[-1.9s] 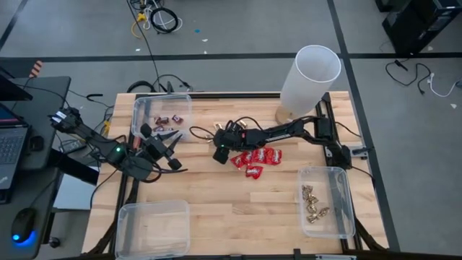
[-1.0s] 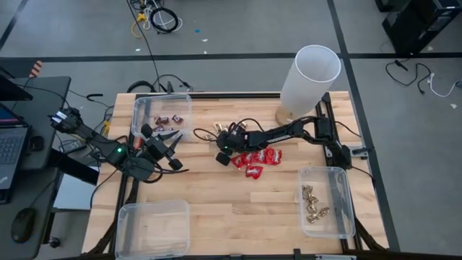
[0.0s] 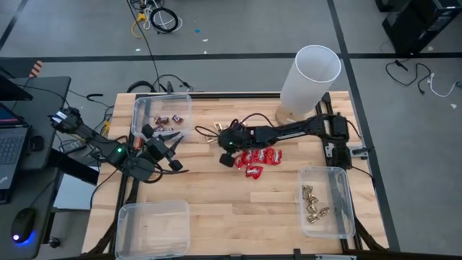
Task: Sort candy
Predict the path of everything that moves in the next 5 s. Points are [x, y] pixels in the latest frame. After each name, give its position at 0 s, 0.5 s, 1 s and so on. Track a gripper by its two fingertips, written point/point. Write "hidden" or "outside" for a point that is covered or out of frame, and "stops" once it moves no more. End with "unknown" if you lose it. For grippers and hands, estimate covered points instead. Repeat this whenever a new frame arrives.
gold wrapped candy: hidden hidden [283, 148] hidden hidden hidden hidden hidden hidden hidden [308, 211]
robot's right gripper: [222, 146]/[222, 146] [252, 142]/[252, 142] [292, 156]/[292, 156] [318, 176]/[318, 176] [326, 187]/[326, 187] [329, 199]/[329, 199] [325, 208]/[325, 208] [321, 206]/[320, 205] [321, 205]/[321, 201] [293, 183]/[293, 182] [242, 143]/[242, 142]

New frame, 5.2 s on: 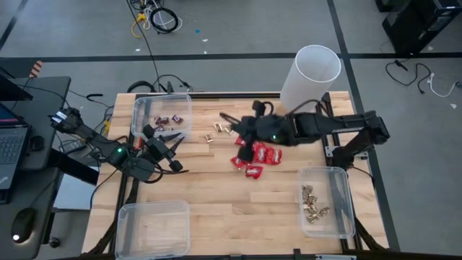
robot's right gripper: [231, 129]/[231, 128] [217, 122]/[218, 120] [219, 114]/[220, 112] [223, 123]/[224, 122] [226, 127]/[227, 126] [224, 129]/[229, 124] [226, 132]/[231, 127] [228, 135]/[232, 130] stops

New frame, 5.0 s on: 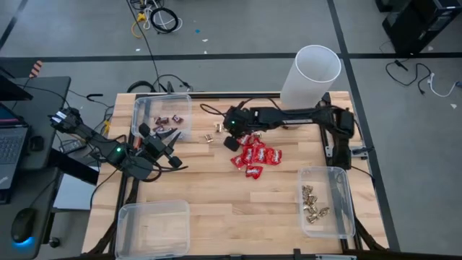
robot's right gripper: [230, 132]/[230, 132] [255, 146]/[255, 146] [294, 171]/[294, 171] [319, 191]/[319, 191] [325, 196]/[325, 196] [334, 195]/[335, 195] [327, 187]/[327, 187] [324, 186]/[325, 184] [315, 184]/[317, 181] [280, 158]/[280, 157] [241, 134]/[241, 134]

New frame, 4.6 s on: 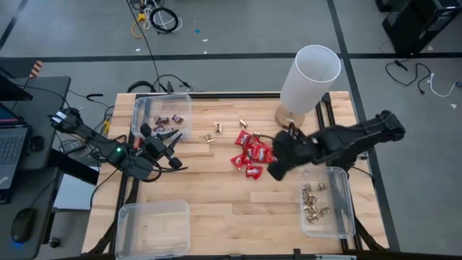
robot's right gripper: [272, 154]/[272, 153] [239, 128]/[239, 128] [234, 111]/[234, 111] [223, 116]/[225, 115] [216, 119]/[217, 118] [214, 118]/[215, 116] [217, 117]/[219, 115] [216, 125]/[219, 123] [218, 129]/[221, 127] [220, 130]/[222, 128] [222, 130]/[223, 130]

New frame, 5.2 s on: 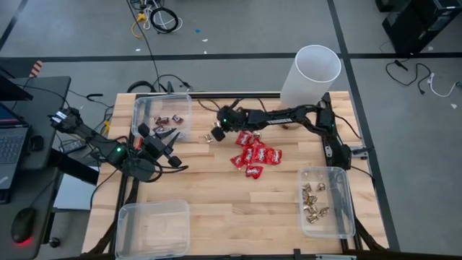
robot's right gripper: [221, 124]/[221, 124] [210, 125]/[210, 125] [218, 123]/[218, 123] [217, 125]/[217, 125] [221, 131]/[221, 131] [223, 130]/[223, 130] [220, 132]/[223, 129] [219, 135]/[225, 130] [220, 137]/[226, 133] stops

